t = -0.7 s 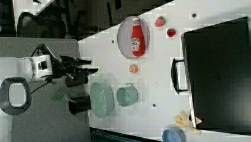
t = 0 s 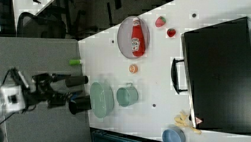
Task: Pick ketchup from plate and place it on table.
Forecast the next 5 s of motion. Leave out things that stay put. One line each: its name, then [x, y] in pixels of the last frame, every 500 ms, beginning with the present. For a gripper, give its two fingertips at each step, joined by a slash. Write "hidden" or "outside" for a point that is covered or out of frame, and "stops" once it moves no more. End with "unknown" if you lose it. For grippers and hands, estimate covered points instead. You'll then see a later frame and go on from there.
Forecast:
red ketchup bottle: [138, 38] [138, 38] [138, 38] [138, 38] [138, 38] [137, 37] [137, 36] [130, 37] [114, 41] [94, 45] [112, 63]
black robot gripper: [71, 76]/[82, 92] [104, 67]/[115, 76] [122, 58]/[129, 63] [132, 52]/[136, 53] [137, 46]/[142, 46] [139, 43]/[144, 43] [140, 40]/[144, 40] [133, 41]/[138, 41] [118, 45]/[123, 46] [100, 51]/[104, 51] [117, 70]/[122, 70]

